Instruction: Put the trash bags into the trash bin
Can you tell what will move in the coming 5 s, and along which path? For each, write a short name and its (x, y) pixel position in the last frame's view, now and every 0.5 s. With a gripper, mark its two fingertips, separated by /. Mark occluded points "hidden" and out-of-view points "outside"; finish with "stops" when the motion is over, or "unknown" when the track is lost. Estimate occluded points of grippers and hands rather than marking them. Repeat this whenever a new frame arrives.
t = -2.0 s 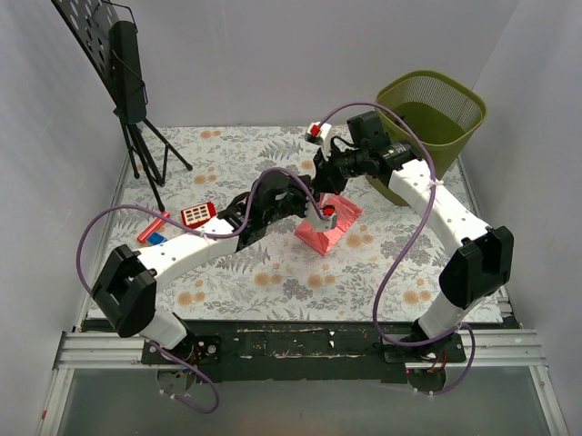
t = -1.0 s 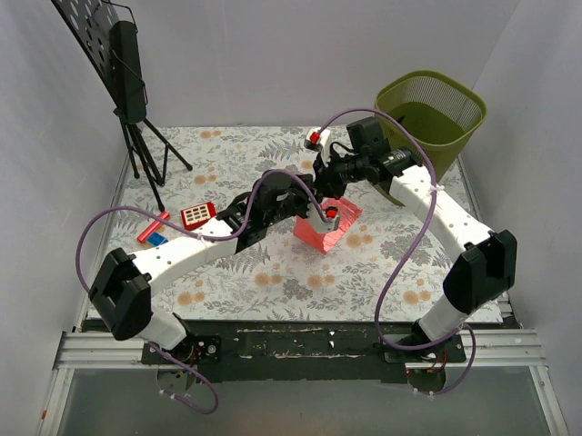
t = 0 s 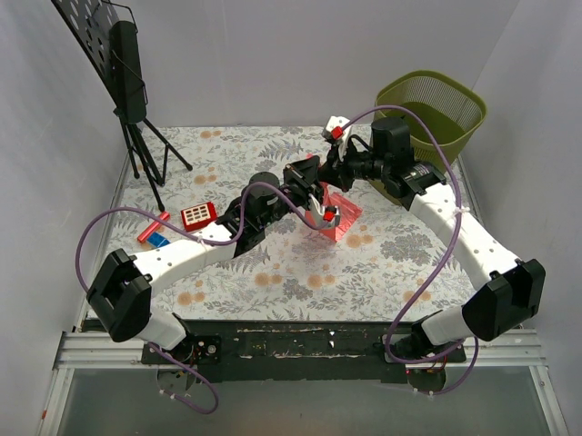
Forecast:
red plastic trash bag: (331, 208) (333, 206) (330, 210) (330, 215) (330, 217) (330, 218) (331, 220) (330, 216) (331, 215) (329, 208) (328, 201)
robot's left gripper: (320, 159)/(320, 161) (316, 167)/(316, 169) (314, 164)/(314, 166) (314, 180)/(313, 182) (317, 186)/(316, 188) (312, 182)/(311, 184) (313, 185)/(313, 187) (305, 181)/(304, 183) (301, 182)/(301, 184) (306, 178)/(306, 180) (286, 155)/(298, 189)
robot's right gripper: (312, 176)/(312, 176) (313, 171)/(313, 171) (311, 177)/(311, 177) (309, 191)/(309, 191) (311, 201)/(311, 201) (310, 187)/(310, 187) (306, 201)/(306, 201) (299, 191)/(299, 191) (300, 187)/(300, 187) (301, 196)/(301, 196) (312, 179)/(312, 179)

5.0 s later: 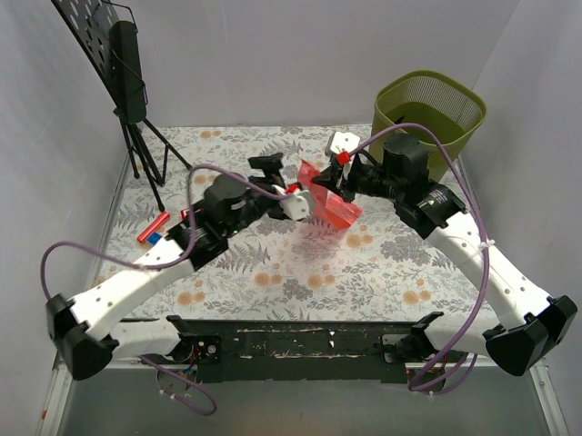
robot's left gripper: (282, 154)/(296, 187) (284, 178)/(289, 186) (297, 173)/(308, 186) (308, 170)/(317, 180) (305, 165)/(312, 172) (307, 165)/(313, 171) (312, 170)/(314, 174) (313, 171)/(313, 172) (308, 174)/(308, 176) stops
robot's right gripper: (312, 178)/(312, 178) (313, 180)/(313, 180) (314, 177)/(314, 177) (311, 178)/(311, 178) (312, 177)/(312, 177) (310, 178)/(310, 178) (310, 178)/(310, 178) (310, 179)/(310, 178) (328, 164)/(332, 157) (308, 176)/(310, 172) (306, 174)/(307, 171)

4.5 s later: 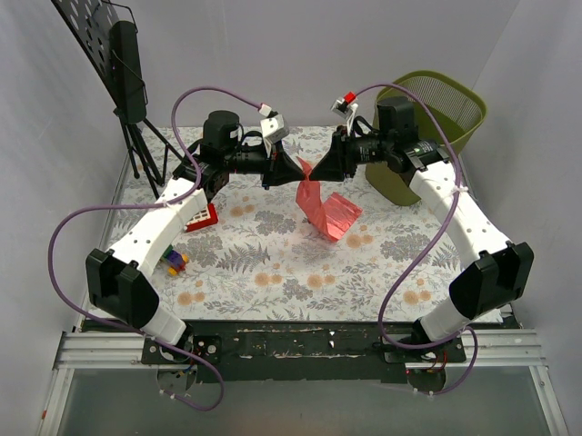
robot's right gripper: (308, 176)/(311, 172) (306, 174)/(308, 171) (308, 170)/(308, 170) (317, 166)/(320, 164) (306, 171)/(308, 170) (303, 170)/(304, 168) (301, 169)/(301, 169) (309, 167)/(309, 167) (304, 171)/(306, 168) (300, 172)/(300, 170) (300, 169)/(300, 169)

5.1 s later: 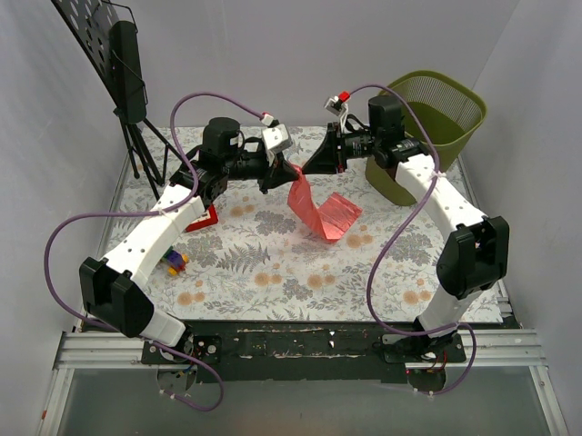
robot's left gripper: (299, 176)/(300, 178) (300, 183)/(300, 184) (298, 183)/(299, 185) (297, 185)/(298, 186) (297, 185)/(298, 187) (296, 184)/(297, 186) (296, 183)/(296, 184) (292, 185)/(293, 187) (290, 185)/(290, 187) (290, 177)/(291, 179) (288, 175)/(289, 177)
robot's right gripper: (302, 170)/(302, 168) (298, 188)/(298, 170) (299, 190)/(298, 174) (303, 189)/(302, 174) (298, 190)/(297, 175) (295, 184)/(295, 184) (302, 186)/(302, 186) (312, 185)/(312, 185) (325, 190)/(328, 175) (291, 180)/(301, 164) (288, 175)/(292, 168)

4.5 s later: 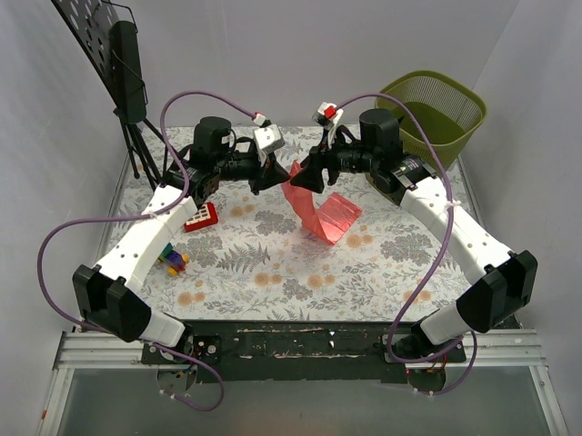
red plastic trash bag: (319, 209) (322, 208) (325, 208) (324, 209) (323, 209) (322, 210) (322, 208) (329, 198) (329, 193) stops
robot's left gripper: (290, 177)/(291, 179) (288, 175)/(289, 177) (284, 181)/(285, 183) (284, 181)/(284, 183) (284, 181)/(285, 183) (284, 179)/(285, 181) (284, 178)/(285, 180) (283, 155)/(300, 176) (305, 145)/(325, 162) (298, 147)/(319, 159) (273, 148)/(299, 160)
robot's right gripper: (290, 180)/(300, 164) (288, 174)/(291, 169) (311, 169)/(311, 169) (322, 173)/(326, 167) (305, 159)/(316, 146) (297, 171)/(307, 158) (308, 180)/(308, 179) (328, 163)/(328, 163) (327, 151)/(327, 151) (328, 153)/(328, 153) (356, 144)/(356, 144)

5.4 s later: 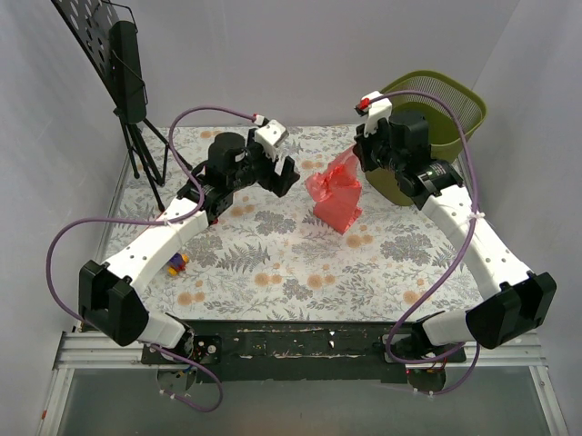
red plastic trash bag: (336, 192) (334, 195) (331, 198) (330, 198) (329, 195) (329, 194) (327, 190) (324, 186) (321, 183) (315, 186) (314, 186)
robot's left gripper: (278, 157)/(300, 176) (323, 153)/(338, 180) (330, 149)/(345, 171) (329, 149)/(338, 161) (330, 161)/(332, 163) (327, 156)/(328, 157) (303, 133)/(305, 135) (292, 155)/(293, 157) (291, 142)/(307, 162) (319, 149)/(332, 170) (315, 155)/(325, 168)
robot's right gripper: (355, 148)/(355, 148) (343, 153)/(343, 153) (341, 153)/(341, 153) (339, 154)/(339, 154) (342, 160)/(343, 160) (330, 158)/(343, 152) (328, 153)/(328, 153) (354, 140)/(354, 140) (345, 146)/(345, 146) (328, 140)/(328, 140) (330, 143)/(330, 143)

